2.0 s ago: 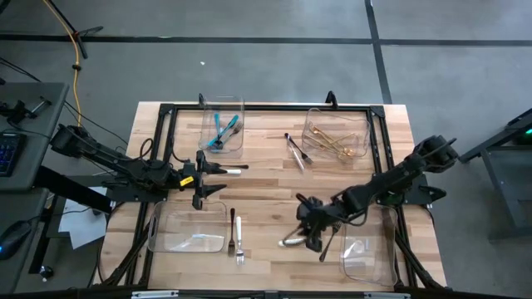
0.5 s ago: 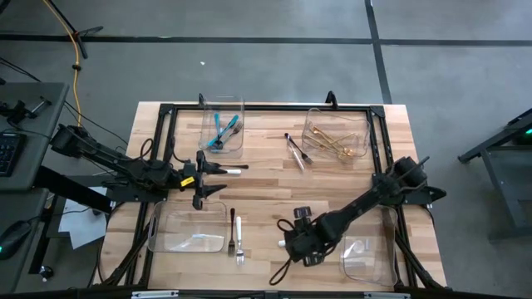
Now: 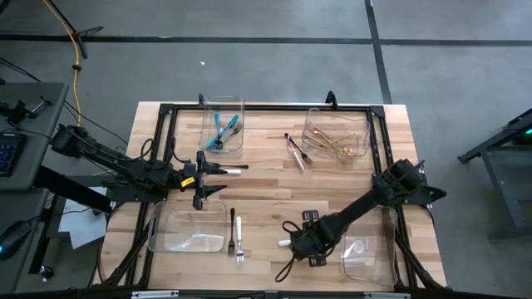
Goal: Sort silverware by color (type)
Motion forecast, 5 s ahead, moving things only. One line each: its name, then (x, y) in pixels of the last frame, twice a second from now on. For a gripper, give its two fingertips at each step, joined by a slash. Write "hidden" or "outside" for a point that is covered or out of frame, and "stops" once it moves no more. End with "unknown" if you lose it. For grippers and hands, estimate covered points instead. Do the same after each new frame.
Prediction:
robot's right gripper: (308, 246)/(306, 236) (308, 237)/(308, 236) (305, 228)/(305, 228) (300, 214)/(300, 214) (287, 220)/(287, 220) (281, 241)/(283, 231) (282, 244)/(287, 235) (287, 250)/(292, 241) (295, 246)/(296, 244) (295, 244)/(295, 244) (291, 233)/(291, 233)

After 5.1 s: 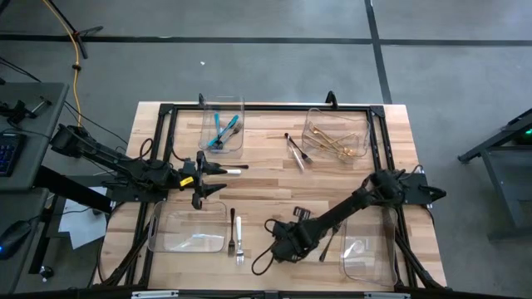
white-handled fork: hidden hidden hidden hidden (267, 176) (258, 177) (256, 183) (255, 183) (250, 179) (229, 173) (227, 173)
robot's left gripper: (227, 172)/(227, 185) (227, 173)/(227, 185) (227, 173)/(227, 185) (228, 174)/(227, 186) (231, 170)/(232, 182) (249, 181)/(248, 194) (266, 188)/(265, 201) (267, 192)/(267, 194) (258, 184)/(259, 185) (236, 174)/(236, 175) (235, 174)/(235, 175)
robot's right gripper: (291, 229)/(291, 229) (284, 209)/(284, 209) (270, 194)/(270, 194) (278, 182)/(278, 182) (268, 172)/(268, 172) (257, 176)/(257, 176) (256, 183)/(256, 183) (256, 183)/(256, 183) (261, 180)/(264, 173) (261, 187)/(265, 171) (261, 187)/(265, 172)

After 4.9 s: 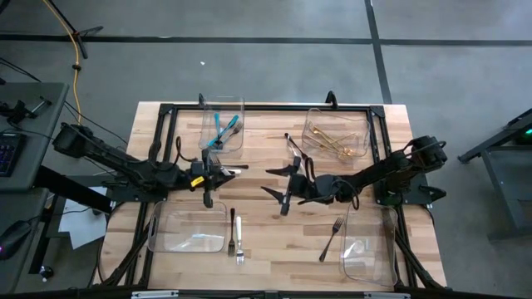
white-handled fork: (227, 173) hidden hidden hidden hidden hidden hidden (196, 230) stops
robot's left gripper: (235, 174)/(235, 175) (235, 187)/(235, 189) (216, 226)/(216, 228) (183, 230)/(183, 232) (180, 227)/(180, 229) (181, 226)/(180, 229) (182, 217)/(180, 227) (217, 189)/(216, 201) (229, 171)/(233, 180) (235, 169)/(240, 175) (228, 166)/(228, 166)

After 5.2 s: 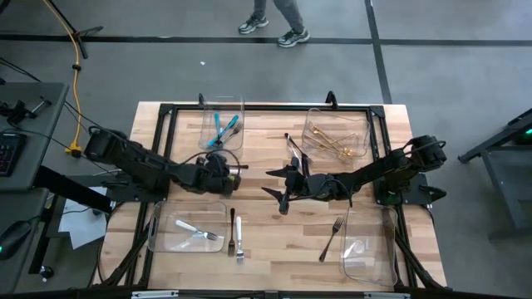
white-handled fork: (221, 172) hidden hidden hidden hidden (229, 182) (228, 183) (227, 184) (228, 183) hidden (233, 177)
robot's left gripper: (229, 166)/(229, 166) (231, 167)/(231, 167) (230, 168)/(230, 168) (237, 180)/(237, 180) (243, 177)/(243, 177) (234, 177)/(233, 184) (232, 180)/(230, 189) (230, 182)/(229, 188) (231, 180)/(231, 181) (234, 159)/(235, 161) (234, 177)/(234, 179)

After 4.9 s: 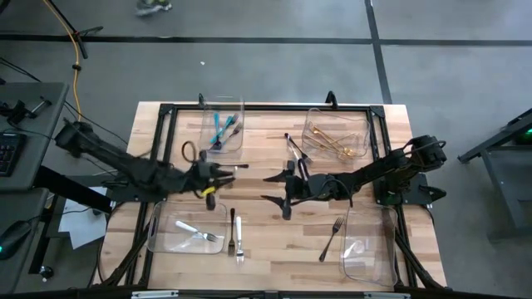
white-handled fork: (234, 176) (229, 180) (229, 185) (218, 206) (190, 241) hidden hidden (188, 235) stops
robot's left gripper: (235, 174)/(235, 176) (231, 177)/(232, 179) (231, 177)/(232, 179) (219, 207)/(219, 209) (194, 224)/(193, 227) (196, 226)/(195, 228) (197, 227)/(196, 232) (198, 211)/(196, 220) (227, 187)/(228, 196) (237, 187)/(236, 196) (237, 183)/(237, 192)
robot's right gripper: (261, 195)/(263, 181) (261, 195)/(262, 180) (261, 194)/(262, 180) (261, 195)/(263, 180) (261, 195)/(263, 180) (261, 195)/(263, 180) (261, 195)/(263, 180) (261, 195)/(263, 180) (261, 196)/(263, 182) (261, 193)/(263, 179) (276, 168)/(285, 159)

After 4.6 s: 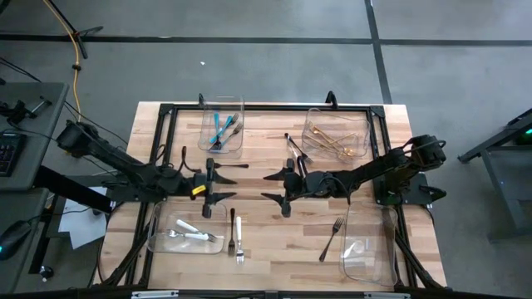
white-handled fork: (295, 155) (295, 155) (295, 155) (295, 155) (294, 155) (278, 163) (260, 171) (250, 177) (249, 182) (248, 184) (245, 178)
robot's left gripper: (237, 184)/(237, 193) (237, 183)/(237, 192) (237, 183)/(237, 192) (237, 183)/(237, 192) (237, 183)/(237, 192) (237, 183)/(237, 192) (237, 181)/(237, 191) (242, 179)/(242, 191) (256, 180)/(257, 193) (257, 182)/(257, 185) (254, 179)/(255, 181)
robot's right gripper: (261, 193)/(263, 179) (284, 164)/(294, 158) (290, 167)/(300, 161) (292, 168)/(302, 163) (297, 166)/(298, 165) (281, 169)/(282, 168) (264, 181)/(264, 179) (259, 187)/(259, 185) (258, 192)/(258, 191) (258, 192)/(258, 190) (259, 192)/(261, 184)

